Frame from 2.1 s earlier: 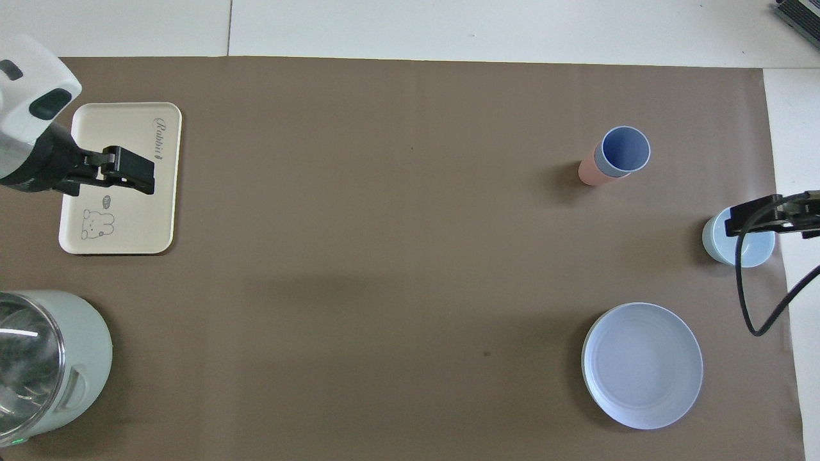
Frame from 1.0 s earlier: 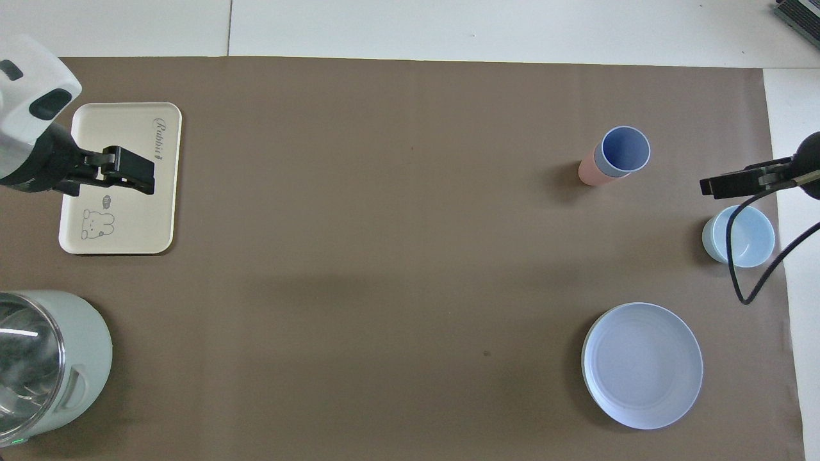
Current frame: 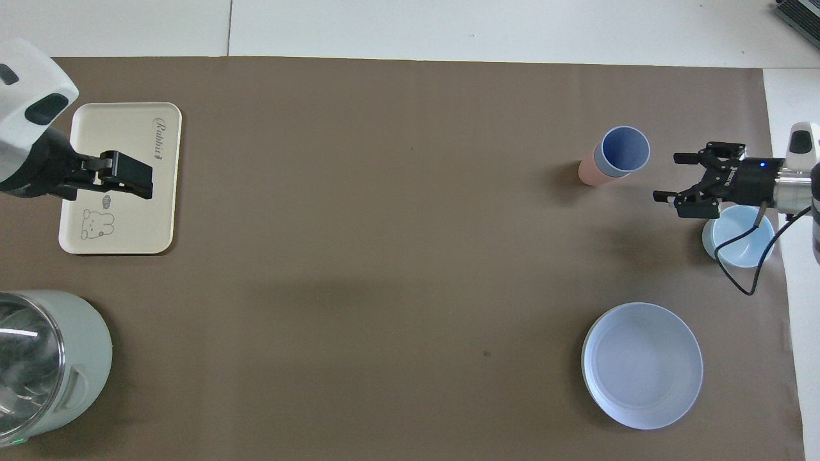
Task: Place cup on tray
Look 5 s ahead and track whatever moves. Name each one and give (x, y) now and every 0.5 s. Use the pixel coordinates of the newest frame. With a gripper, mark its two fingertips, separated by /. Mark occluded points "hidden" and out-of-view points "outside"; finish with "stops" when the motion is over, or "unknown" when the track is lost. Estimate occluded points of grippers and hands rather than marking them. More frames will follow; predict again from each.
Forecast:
blue ribbed cup: (618, 155) (618, 155) (618, 155) (618, 155) (618, 155) (617, 154) (618, 150) (629, 129) (623, 103) (539, 105) (495, 125)
pink cup: (609, 161) (609, 161) (609, 161) (609, 161) (609, 161) (607, 161) (606, 159) (616, 141) (612, 123) (541, 132) (502, 148)
robot's left gripper: (145, 189)/(74, 192) (145, 183)/(77, 188) (98, 174)/(28, 182) (96, 173)/(26, 180) (195, 161)/(130, 172) (214, 159)/(151, 171) (225, 162)/(161, 173) (287, 174)/(227, 179) (336, 140)/(282, 151) (392, 103)/(346, 123) (428, 103)/(393, 126)
robot's right gripper: (674, 159)/(655, 194) (651, 156)/(635, 191) (636, 149)/(620, 184) (622, 147)/(606, 182) (621, 146)/(604, 181) (609, 145)/(592, 180) (606, 147)/(591, 177) (622, 118)/(600, 147) (606, 102)/(576, 128) (550, 119)/(512, 143) (512, 138)/(473, 163)

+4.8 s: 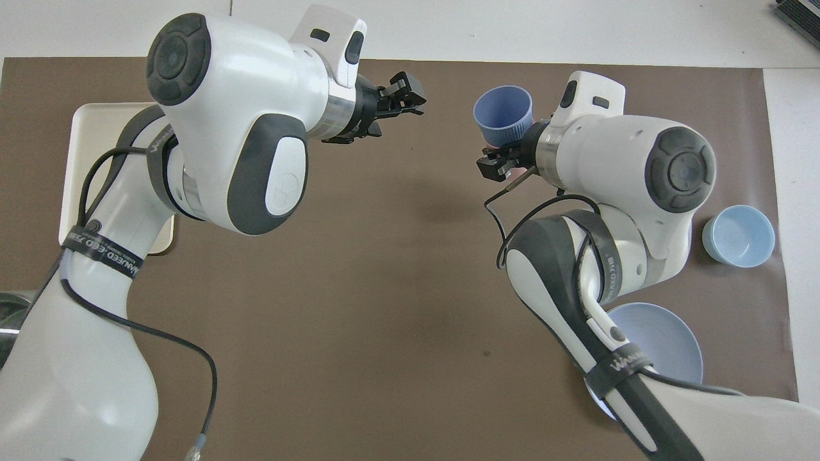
blue ribbed cup: (505, 118) (480, 136) (468, 145) (468, 146) (468, 144) (462, 135) (232, 74) (85, 125) (102, 152) (110, 163) (111, 164)
pink cup: (510, 143) (491, 155) (482, 161) (482, 161) (482, 161) (482, 161) (490, 157) (540, 125) (584, 125) (612, 141) (616, 152)
robot's left gripper: (416, 105)/(377, 127) (434, 99)/(403, 122) (440, 132)/(419, 145) (451, 149)/(440, 155) (446, 150)/(443, 152) (371, 100)/(368, 102) (191, 66)/(188, 68) (55, 118)/(51, 118) (79, 157)/(76, 158) (94, 157)/(76, 159) (119, 139)/(70, 142)
robot's right gripper: (528, 128)/(488, 153) (501, 146)/(462, 172) (501, 150)/(463, 178) (501, 150)/(463, 178) (502, 151)/(464, 179) (502, 151)/(464, 178) (515, 140)/(476, 167) (556, 111)/(519, 134) (603, 110)/(577, 133) (621, 132)/(602, 160) (616, 135)/(598, 164)

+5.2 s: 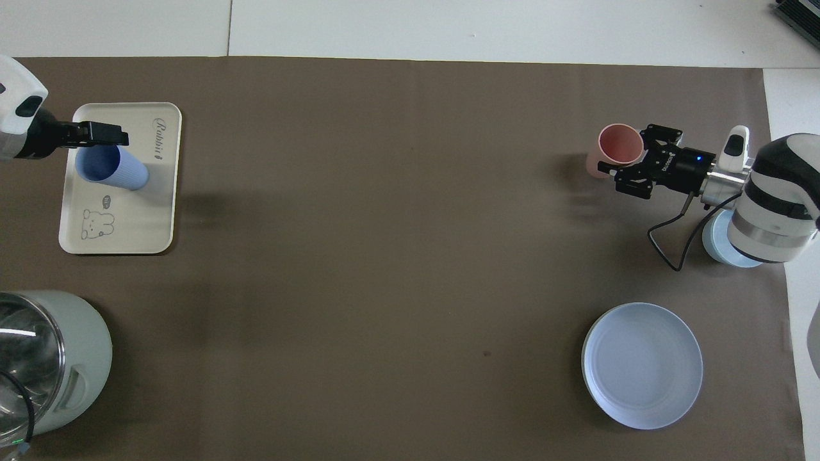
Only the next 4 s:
robot's left gripper: (141, 142)/(87, 144) (188, 164)/(124, 168) (126, 194)/(53, 198) (105, 198)/(31, 202) stops
robot's right gripper: (614, 138)/(597, 168) (617, 139)/(597, 173) (625, 123)/(604, 158) (656, 110)/(630, 146) (698, 122)/(653, 151) (736, 160)/(673, 168) (801, 205)/(732, 200) (796, 223)/(726, 219) (801, 220)/(730, 216)

